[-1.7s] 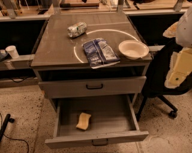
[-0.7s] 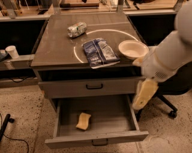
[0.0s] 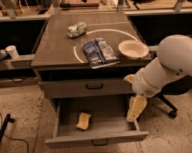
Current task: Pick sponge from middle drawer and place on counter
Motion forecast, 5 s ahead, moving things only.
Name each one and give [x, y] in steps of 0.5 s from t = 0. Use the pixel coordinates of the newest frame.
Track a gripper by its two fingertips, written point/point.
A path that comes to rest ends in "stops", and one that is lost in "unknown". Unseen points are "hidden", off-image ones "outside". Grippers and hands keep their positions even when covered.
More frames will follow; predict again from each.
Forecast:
robot gripper with yellow fingers: [124, 79]/[129, 120] [118, 80]/[123, 120] [111, 84]/[115, 122] [105, 88]/[107, 125] [99, 92]/[98, 129] [92, 95]/[92, 129] [88, 100]/[88, 132] [87, 103]/[84, 133] [85, 103]/[80, 129] [82, 105]/[78, 125] [82, 106]/[79, 129]

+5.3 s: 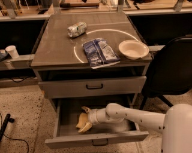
yellow sponge: [84, 121] [84, 121] [84, 121] [82, 120] [81, 118] [81, 116] [82, 113] [82, 111] [82, 108] [83, 102] [86, 88]
robot gripper with yellow fingers: [82, 108]/[79, 132] [82, 109]/[79, 133] [85, 109]/[81, 134] [83, 108]/[79, 131] [81, 108]/[77, 127] [80, 106]/[77, 124] [80, 102]/[78, 122] [80, 99]/[78, 120] [80, 96]/[79, 118] [81, 89]/[80, 113] [83, 75]/[83, 99]

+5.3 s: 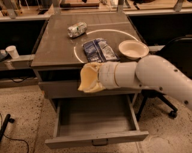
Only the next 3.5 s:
yellow sponge: [88, 79] [89, 79] [84, 71] [73, 56] [56, 43] [43, 42] [37, 47] [42, 51]
robot gripper with yellow fingers: [85, 65]/[84, 91] [85, 65]/[85, 90] [80, 58]/[79, 82] [70, 42]/[69, 68] [53, 28]/[51, 53] [41, 29]/[37, 51] [35, 34]/[30, 55] [39, 39]/[35, 59]

